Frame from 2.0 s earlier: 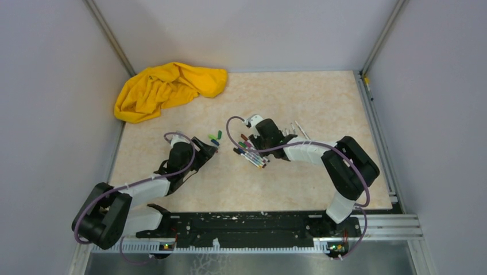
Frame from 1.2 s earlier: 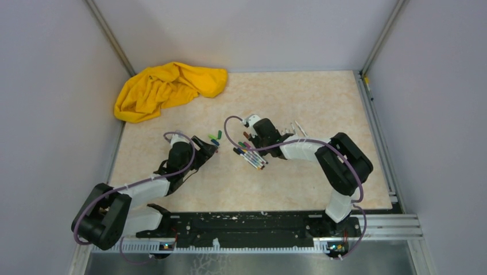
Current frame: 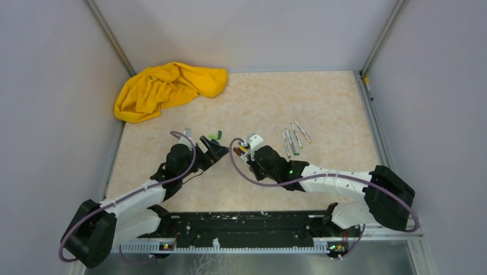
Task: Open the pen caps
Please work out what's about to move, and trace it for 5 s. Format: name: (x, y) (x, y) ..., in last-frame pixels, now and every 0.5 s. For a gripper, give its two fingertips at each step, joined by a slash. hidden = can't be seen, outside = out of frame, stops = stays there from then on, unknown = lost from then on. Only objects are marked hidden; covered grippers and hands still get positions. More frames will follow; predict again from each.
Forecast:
white pen with brown tip: (247, 163) (243, 172) (243, 175) (243, 175) (243, 175) (244, 175) (247, 175) (257, 179) (266, 179) hidden hidden
brown pen cap: (237, 152) hidden (234, 162) (234, 162) hidden hidden hidden hidden (228, 147) (216, 151) (234, 160)
robot's left gripper: (220, 157)/(230, 149) (230, 163)/(239, 155) (232, 159)/(237, 154) (234, 159)/(237, 156) (237, 157)/(237, 157) (240, 159)/(240, 158) (242, 160)/(243, 160) (239, 151)/(240, 151) (229, 142)/(229, 141) (213, 148)/(216, 146) (210, 149)/(214, 145)
robot's right gripper: (251, 167)/(251, 167) (244, 172)/(244, 172) (245, 177)/(245, 176) (246, 177)/(246, 176) (246, 177)/(246, 177) (244, 177)/(246, 175) (243, 175)/(245, 174) (250, 177)/(250, 176) (262, 180)/(263, 180) (274, 154)/(275, 154) (275, 145)/(275, 145)

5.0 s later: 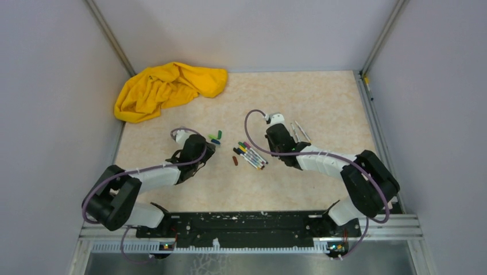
brown pen cap: (235, 160) (235, 160) (236, 161) (237, 163) hidden hidden hidden hidden (226, 163) (222, 163) (222, 163)
robot's left gripper: (210, 149)/(214, 145) (217, 149)/(222, 145) (231, 153)/(237, 150) (236, 156)/(239, 155) (239, 158)/(240, 158) (237, 159)/(238, 158) (235, 157)/(236, 157) (229, 158)/(230, 158) (223, 156)/(224, 156) (220, 153)/(221, 153) (219, 153)/(221, 152)
robot's right gripper: (275, 145)/(275, 145) (279, 141)/(280, 141) (278, 143)/(284, 141) (277, 140)/(283, 139) (277, 139)/(283, 138) (274, 140)/(281, 138) (262, 150)/(268, 146) (257, 155)/(263, 151) stops

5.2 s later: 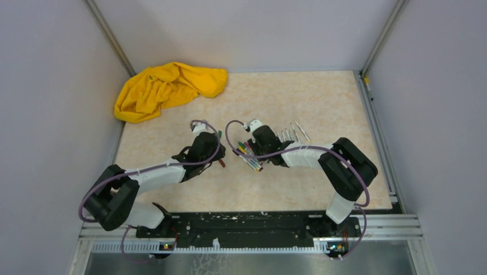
white pen with pink tip: (257, 154) hidden hidden (260, 154) (256, 156) (249, 162) (245, 171) (246, 177) (248, 179) (250, 177) (256, 180)
pink pen cap: (247, 144) (252, 142) (252, 142) (251, 143) hidden hidden (235, 162) (237, 164) (241, 166) (240, 162) (234, 149)
robot's left gripper: (218, 150)/(224, 148) (218, 148)/(232, 143) (228, 148)/(240, 142) (242, 149)/(251, 142) (248, 147)/(252, 144) (245, 149)/(246, 148) (240, 154)/(240, 153) (242, 159)/(242, 158) (247, 161)/(247, 161) (247, 159)/(247, 158) (234, 140)/(234, 139)
robot's right gripper: (256, 153)/(260, 151) (260, 152)/(260, 152) (260, 150)/(260, 150) (257, 155)/(258, 154) (254, 159)/(255, 158) (249, 163)/(250, 162) (243, 170)/(246, 167) (245, 177)/(248, 174) (244, 177)/(248, 175) (247, 175)/(247, 175) (259, 184)/(259, 184)

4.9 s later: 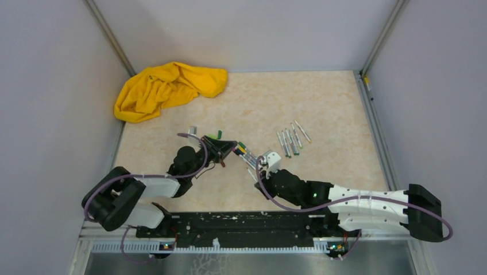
white pen with pink tip: (256, 180) hidden hidden hidden hidden hidden hidden hidden (278, 146) stops
pink pen cap: (234, 149) (228, 147) (223, 145) (218, 144) (218, 144) (218, 144) (218, 144) (218, 144) (218, 144) (218, 144) hidden
robot's left gripper: (237, 143)/(237, 143) (222, 138)/(223, 137) (215, 151)/(216, 150) (217, 144)/(218, 142) (215, 149)/(218, 145) (211, 152)/(218, 144) (212, 149)/(221, 138) (212, 148)/(222, 138) (212, 149)/(222, 139) (213, 148)/(223, 138) (220, 152)/(229, 143)
robot's right gripper: (256, 183)/(257, 182) (272, 165)/(272, 164) (278, 150)/(279, 149) (274, 145)/(275, 145) (274, 146)/(278, 144) (272, 142)/(278, 140) (257, 149)/(264, 145) (253, 157)/(260, 152) (253, 157)/(259, 153) (256, 156)/(257, 156) (253, 157)/(253, 157)

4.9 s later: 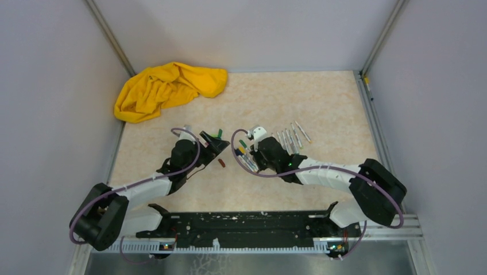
white pen with green tip: (253, 155) (245, 161) (244, 164) (242, 167) (240, 170) (240, 174) (247, 175) (262, 184) hidden hidden hidden
green pen cap: (243, 144) (235, 150) (234, 153) hidden hidden (231, 161) hidden hidden hidden (212, 159) (211, 162)
robot's left gripper: (219, 151)/(229, 142) (226, 155)/(235, 146) (233, 152)/(237, 148) (235, 151)/(235, 151) (229, 154)/(229, 153) (231, 154)/(231, 154) (231, 145)/(231, 145) (223, 136)/(224, 136) (219, 150)/(220, 149) (209, 154)/(212, 152) (207, 155)/(213, 151)
robot's right gripper: (254, 157)/(255, 157) (247, 163)/(248, 163) (245, 167)/(245, 167) (244, 170)/(244, 169) (240, 174)/(240, 174) (243, 175)/(244, 175) (250, 179)/(251, 179) (262, 184)/(262, 183) (277, 164)/(277, 164) (278, 156)/(278, 156) (274, 151)/(275, 151)

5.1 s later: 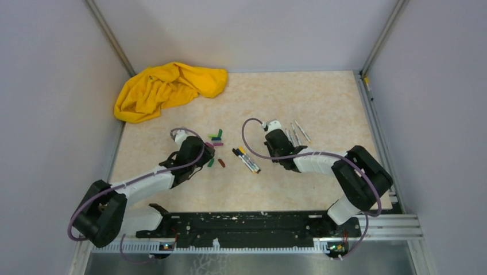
robot's left gripper: (208, 154)/(213, 149) (206, 150)/(214, 142) (207, 150)/(216, 142) (208, 152)/(217, 144) (208, 154)/(217, 147) (209, 155)/(217, 148) (210, 156)/(218, 148) (210, 156)/(219, 148) (210, 156)/(219, 148) (211, 156)/(220, 149) (214, 157)/(225, 148)
robot's right gripper: (275, 151)/(276, 151) (272, 149)/(279, 146) (260, 149)/(269, 144) (252, 163)/(259, 158) (253, 166)/(259, 160) (252, 165)/(258, 160) (252, 162)/(258, 158) (254, 161)/(261, 156) (255, 164)/(261, 159) (255, 161)/(255, 161) (262, 162)/(262, 162)

